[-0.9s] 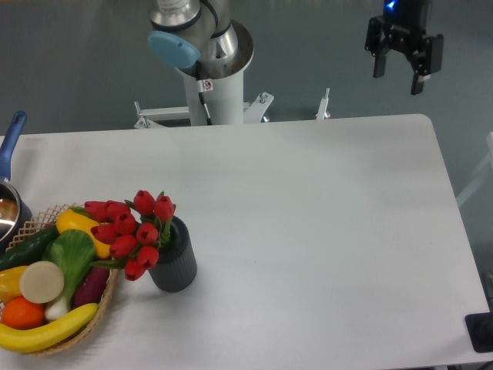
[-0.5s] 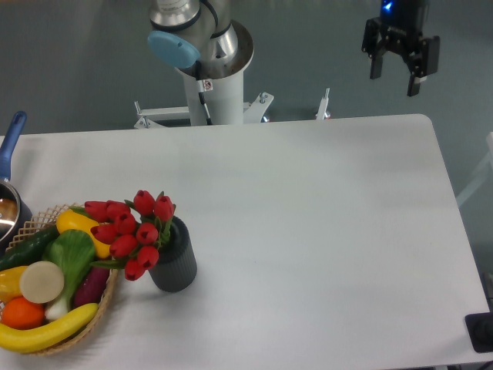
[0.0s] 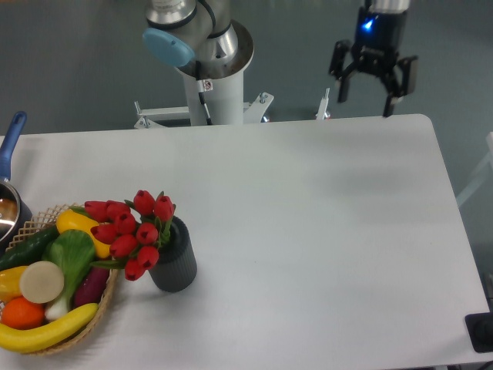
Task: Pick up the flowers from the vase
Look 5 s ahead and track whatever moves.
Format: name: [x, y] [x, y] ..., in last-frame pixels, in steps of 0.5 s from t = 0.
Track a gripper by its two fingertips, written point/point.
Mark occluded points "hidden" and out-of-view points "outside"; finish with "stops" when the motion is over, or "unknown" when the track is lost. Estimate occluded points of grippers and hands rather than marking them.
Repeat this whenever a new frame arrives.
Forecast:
red tulip bouquet: [134, 234] [134, 234] [134, 234] [134, 234] [134, 234] [134, 234] [134, 234] [132, 234] [128, 228] [129, 227] [131, 222]
gripper: [395, 107]/[351, 96] [320, 170]/[280, 150] [259, 195]/[222, 167] [217, 218]/[185, 185] [201, 236]/[170, 200] [188, 241]/[160, 204] [169, 244]/[145, 207] [154, 251]/[134, 215] [149, 249]/[134, 223] [148, 246]/[137, 228] [150, 246]/[139, 228]

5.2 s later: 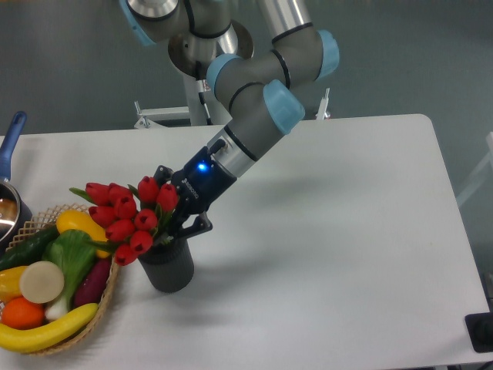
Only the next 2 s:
red tulip bouquet: [132, 220] [129, 203] [115, 178] [108, 157] [170, 139]
gripper: [152, 244]/[140, 226] [148, 232]/[133, 213] [130, 210]/[113, 190] [128, 193]/[109, 173] [142, 170]/[121, 151]

